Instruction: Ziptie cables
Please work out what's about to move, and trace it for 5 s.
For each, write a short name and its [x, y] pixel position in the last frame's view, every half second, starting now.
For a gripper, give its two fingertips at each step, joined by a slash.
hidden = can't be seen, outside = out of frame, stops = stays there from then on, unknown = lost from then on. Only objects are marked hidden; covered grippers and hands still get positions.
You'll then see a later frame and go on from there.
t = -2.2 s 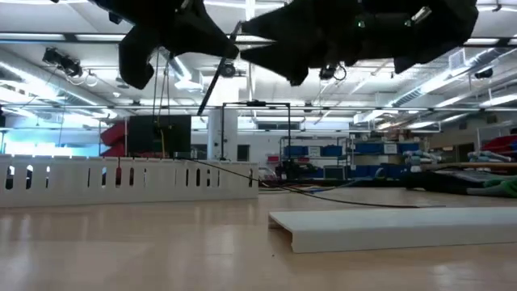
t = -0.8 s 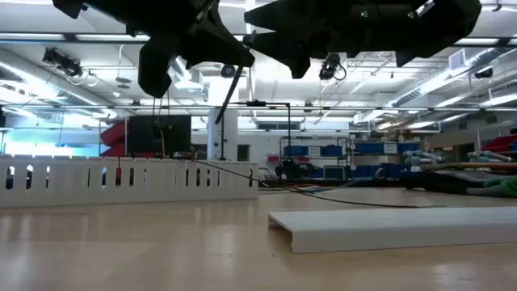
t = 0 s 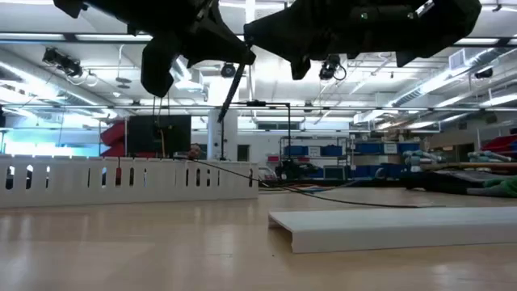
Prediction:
black zip tie: [235, 82] [234, 82] [234, 82] [232, 81] [222, 72] [198, 79] [169, 100] [150, 116] [149, 124] [149, 135] [148, 140]
left gripper: [254, 55]/[251, 63] [253, 61]/[250, 69] [251, 64]/[248, 72] [253, 61]/[249, 69] [240, 57]/[237, 64] [211, 69]/[208, 75] [179, 92]/[176, 98] [158, 109]/[155, 115] [156, 115]/[153, 122] [156, 127]/[152, 134] [153, 132]/[149, 139]
right gripper: [243, 28]/[244, 37] [243, 33]/[244, 40] [242, 31]/[244, 38] [245, 20]/[244, 33] [254, 37]/[249, 58] [260, 69]/[256, 90] [262, 101]/[262, 117] [263, 123]/[266, 137] [261, 130]/[267, 145] stops

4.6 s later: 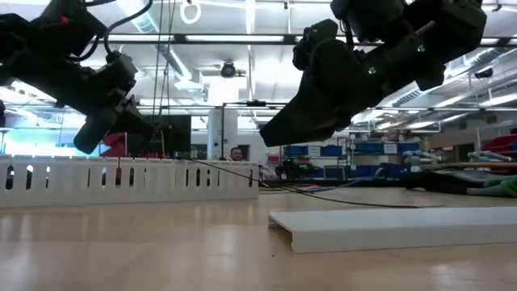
black zip tie: [149, 137] [148, 141] [141, 102] [134, 64] [127, 26] [127, 26] [127, 26] [126, 29] [127, 37] [141, 54] [155, 71]
bundle of coloured cables: [242, 184] [242, 184] [242, 184] [242, 184] [242, 184] [242, 181] [247, 180] [243, 161] [235, 135] [231, 130] [228, 125]
white slotted cable duct: [129, 180] [129, 180] [128, 181] [126, 181] [124, 181] [123, 181] [130, 181] [138, 181] [147, 181] stops
left gripper: [156, 130]/[152, 137] [153, 133]/[149, 139] [148, 94]/[144, 100] [142, 54]/[140, 60] [137, 15]/[136, 21] [137, 15]/[136, 21] [137, 15]/[136, 21] [137, 19]/[135, 24] [140, 27]/[138, 33] [156, 43]/[154, 50] [173, 60]/[170, 68]
right gripper: [259, 131]/[267, 145] [258, 130]/[266, 145] [218, 144]/[226, 155] [177, 158]/[186, 165] [136, 171]/[145, 175] [140, 172]/[148, 175] [152, 172]/[158, 174] [175, 136]/[180, 139] [200, 88]/[205, 91] [193, 80]/[198, 82] [186, 72]/[191, 74]

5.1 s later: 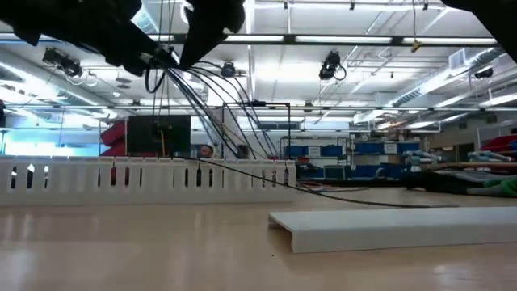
black zip tie: [157, 71] [167, 83] [168, 89] [164, 98] [160, 114] [157, 128] [158, 141] [175, 151] [196, 150] [198, 146] [200, 144]
bundle of coloured cables: [225, 124] [211, 132] [194, 150] [190, 160] [193, 166] [197, 171] [204, 175] [218, 178] [231, 179] stops
left gripper: [175, 61]/[171, 69] [184, 66]/[179, 74] [186, 74]/[182, 82] [183, 90]/[180, 96] [175, 110]/[171, 116] [166, 126]/[162, 132] [163, 139]/[159, 144] [179, 150]/[174, 155] [202, 149]/[197, 154] [207, 143]/[202, 148] [210, 139]/[206, 145]
right gripper: [179, 67]/[185, 70] [178, 77]/[184, 79] [176, 82]/[182, 85] [203, 76]/[217, 77] [227, 87]/[245, 78] [254, 106]/[271, 93] [285, 107]/[292, 106] [277, 94]/[281, 106] [239, 109]/[244, 123] [220, 117]/[224, 130] [208, 122]/[211, 131]

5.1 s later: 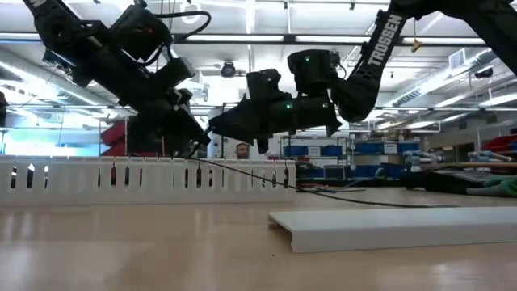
black zip tie: [200, 144] [203, 138] [207, 144] [207, 143] [207, 143] [205, 142] [204, 141] [204, 141] [204, 141] [214, 145] [234, 118]
bundle of coloured cables: [234, 179] [234, 179] [234, 179] [234, 179] [234, 179] [234, 179] [234, 179] [234, 179] [234, 179] [242, 176] [248, 158]
left gripper: [210, 139]/[206, 145] [209, 139]/[205, 145] [204, 150]/[199, 156] [199, 90]/[194, 97] [193, 96]/[181, 103] [196, 139]/[176, 144] [196, 165]/[179, 166] [196, 169]/[185, 170] [197, 167]/[190, 169] [203, 137]/[199, 140] [203, 76]/[199, 82]
right gripper: [208, 122]/[211, 130] [207, 120]/[208, 125] [208, 131]/[210, 136] [208, 130]/[210, 135] [207, 127]/[210, 133] [206, 124]/[208, 130] [205, 122]/[207, 128] [205, 122]/[207, 128] [205, 121]/[207, 127] [217, 129]/[219, 134] [239, 97]/[241, 102]

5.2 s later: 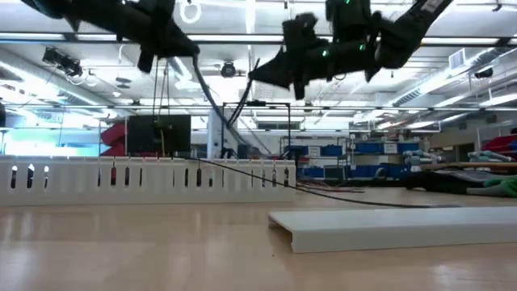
black zip tie: [242, 97] [259, 105] [281, 90] [290, 96] [289, 120] [272, 145] [267, 149] [267, 148] [266, 147] [263, 143] [263, 143]
bundle of coloured cables: [249, 147] [258, 142] [272, 126] [277, 129] [273, 146] [260, 174] [258, 178] stops
left gripper: [200, 49]/[196, 55] [205, 59]/[202, 65] [203, 65]/[200, 71] [200, 77]/[196, 83] [195, 98]/[191, 103] [170, 131]/[166, 138] [172, 124]/[169, 133] [191, 110]/[189, 122] [215, 98]/[214, 112] [254, 94]/[253, 107] [265, 103]/[257, 116]
right gripper: [248, 74]/[250, 78] [265, 81]/[267, 86] [286, 68]/[290, 73] [293, 72]/[296, 77] [289, 93]/[293, 98] [266, 131]/[269, 137] [260, 133]/[264, 138] [259, 133]/[263, 138] [258, 132]/[262, 137] [254, 126]/[258, 132] [254, 126]/[258, 132]

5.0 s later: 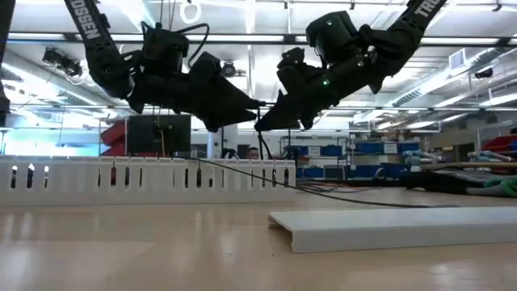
black zip tie: [263, 143] [263, 142] [263, 141] [263, 141] [262, 142] [262, 142] [262, 142] [265, 140] [267, 132] [267, 132] [266, 127]
left gripper: [265, 103]/[257, 116] [265, 104]/[258, 116] [264, 106]/[259, 116] [262, 109]/[259, 115] [262, 109]/[260, 114] [262, 107]/[260, 113] [263, 105]/[261, 110] [265, 96]/[264, 102] [271, 81]/[270, 86] [271, 81]/[270, 86] [268, 70]/[267, 75]
right gripper: [254, 126]/[258, 132] [253, 124]/[257, 130] [253, 123]/[256, 129] [253, 123]/[256, 129] [254, 124]/[257, 130] [254, 126]/[258, 133] [256, 129]/[259, 134] [260, 135]/[264, 141] [262, 137]/[265, 142] [262, 155]/[266, 160] [263, 163]/[267, 168]

